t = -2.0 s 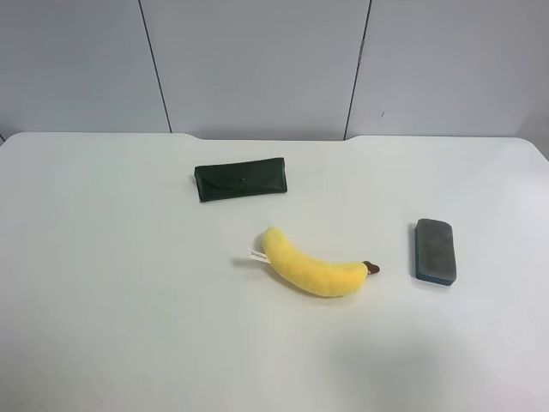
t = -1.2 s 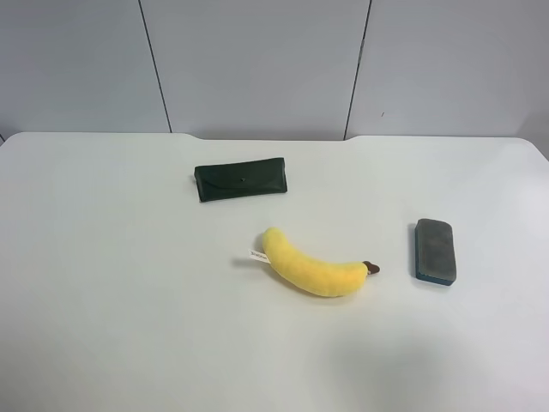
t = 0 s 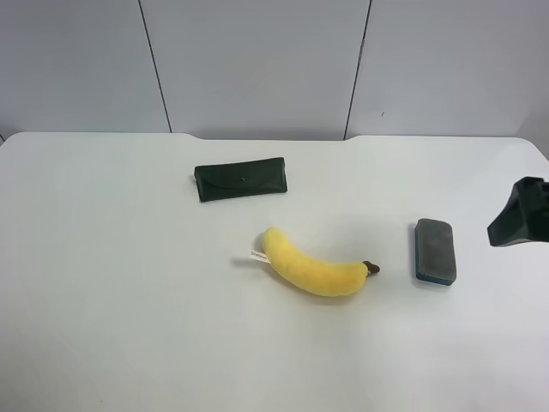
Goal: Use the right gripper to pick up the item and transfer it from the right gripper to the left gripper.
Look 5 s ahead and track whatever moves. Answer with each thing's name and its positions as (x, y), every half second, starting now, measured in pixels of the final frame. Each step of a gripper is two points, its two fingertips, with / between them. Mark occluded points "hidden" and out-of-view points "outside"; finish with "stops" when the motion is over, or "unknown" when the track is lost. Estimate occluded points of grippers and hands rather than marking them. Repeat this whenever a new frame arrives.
gray and blue board eraser: (435, 251) (435, 251) (435, 251) (435, 251) (435, 251) (435, 251) (437, 251) (434, 234) (429, 210) (396, 209) (338, 229)
right gripper: (492, 243)/(547, 245) (449, 239)/(533, 243) (427, 245)/(498, 252) (411, 262)/(479, 263) (407, 268)/(472, 270) (409, 267)/(470, 269) (419, 267)/(462, 267) (419, 248)/(453, 243) (416, 224)/(444, 212) (389, 227)/(414, 209) (339, 255)/(365, 232)

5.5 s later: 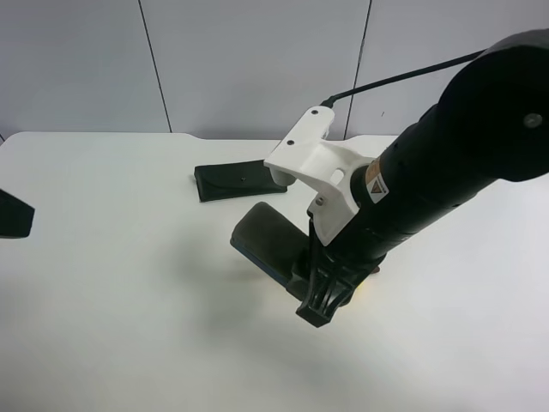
gray and blue board eraser: (278, 250) (241, 213) (220, 209) (190, 209) (168, 206) (165, 207) stops
left gripper: (31, 224)/(0, 249) (118, 202)/(47, 231) (172, 177)/(108, 215) (178, 167)/(121, 204) (163, 176)/(122, 189) (160, 179)/(121, 187) stops
right gripper: (288, 285)/(315, 257) (254, 251)/(284, 221) (232, 248)/(265, 216) (205, 249)/(241, 216) (186, 251)/(224, 216) (247, 289)/(278, 229) (323, 334)/(346, 243) (400, 378)/(414, 258) outside outside outside

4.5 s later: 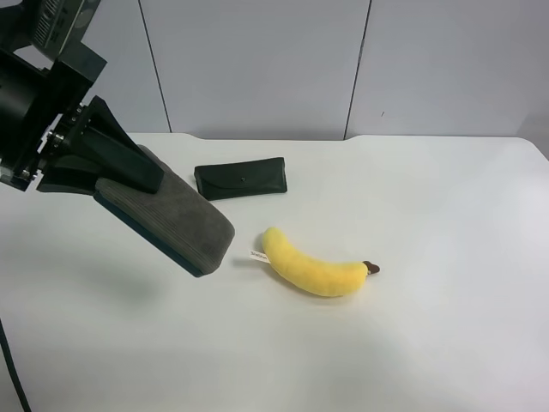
gray and blue board eraser: (164, 211) (164, 209) (165, 207) (156, 171) (150, 194) (128, 209) (118, 211) (116, 234) (117, 241) stops
left gripper: (160, 182)/(120, 190) (160, 181)/(120, 188) (160, 179)/(121, 186) (152, 150)/(119, 155) (151, 178)/(124, 180) (128, 195)/(104, 198) (120, 198)/(95, 198) (129, 189)/(78, 193) (104, 148)/(47, 153) (58, 94)/(0, 101) outside

